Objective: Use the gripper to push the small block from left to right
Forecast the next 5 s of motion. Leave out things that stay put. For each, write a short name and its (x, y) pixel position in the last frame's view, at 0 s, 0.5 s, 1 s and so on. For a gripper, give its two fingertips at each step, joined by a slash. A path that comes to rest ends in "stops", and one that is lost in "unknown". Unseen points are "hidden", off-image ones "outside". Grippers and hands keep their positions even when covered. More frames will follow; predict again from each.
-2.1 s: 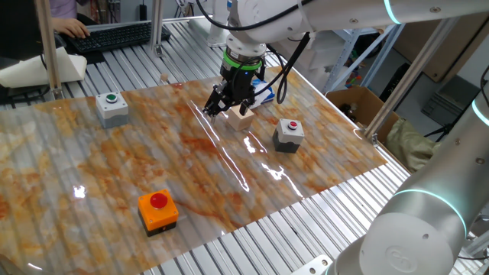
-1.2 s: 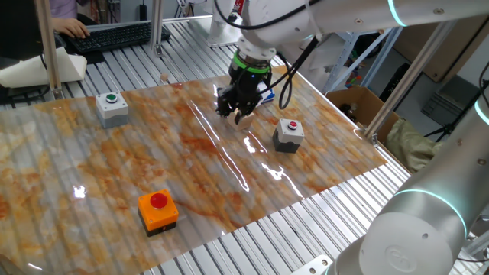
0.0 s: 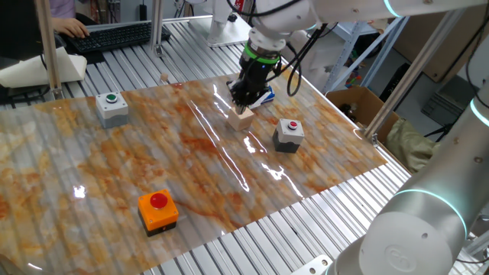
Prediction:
gripper: (239, 112)/(239, 112) (244, 104)/(244, 104) (248, 95)/(248, 95) (253, 89)/(253, 89) (254, 95)/(254, 95) (252, 100)/(252, 100) stops

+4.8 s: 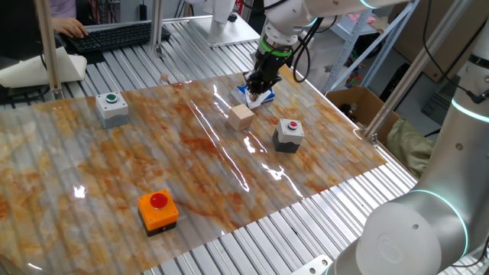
gripper: (252, 100)/(252, 100) (252, 100)/(252, 100) (252, 100)/(252, 100) (256, 99)/(256, 99) (261, 98)/(261, 98) stops

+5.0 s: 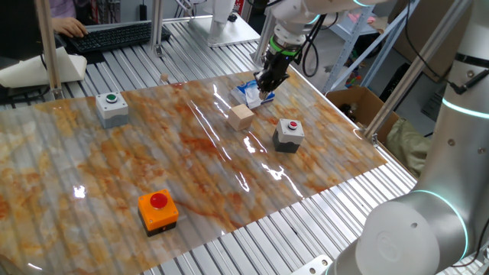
gripper: (262, 98)/(262, 98) (264, 97)/(264, 97) (261, 95)/(261, 95) (259, 100)/(259, 100) (258, 104)/(258, 104) (257, 108)/(257, 108) (256, 112)/(256, 112) (251, 113)/(251, 113) (247, 113)/(247, 113) stops

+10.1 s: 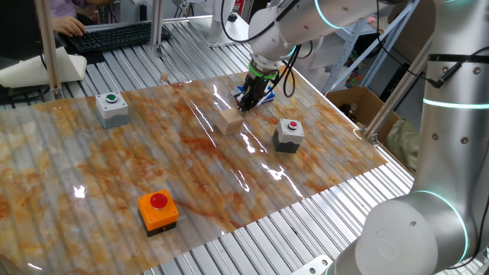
small wooden block: (229, 121) (226, 122) (222, 123) (216, 125) (209, 127) (202, 129) stops
gripper: (241, 117)/(241, 117) (238, 119)/(238, 119) (231, 120)/(231, 120) (223, 121)/(223, 121) (216, 122)/(216, 122) (211, 122)/(211, 122) (210, 121)/(210, 121) (213, 122)/(213, 122) stops

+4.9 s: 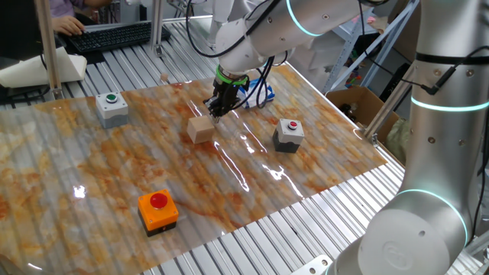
small wooden block: (200, 129) (200, 129) (200, 129) (198, 130) (192, 132) (185, 133) (177, 135) (172, 135) (171, 135) (179, 137) (179, 137)
gripper: (215, 121)/(215, 121) (215, 122)/(215, 122) (215, 124)/(215, 124) (212, 125)/(212, 125) (204, 127)/(204, 127) (196, 129)/(196, 129) (186, 130)/(186, 130) (184, 130)/(184, 130) (184, 130)/(184, 130) (186, 125)/(186, 125) (188, 117)/(188, 117)

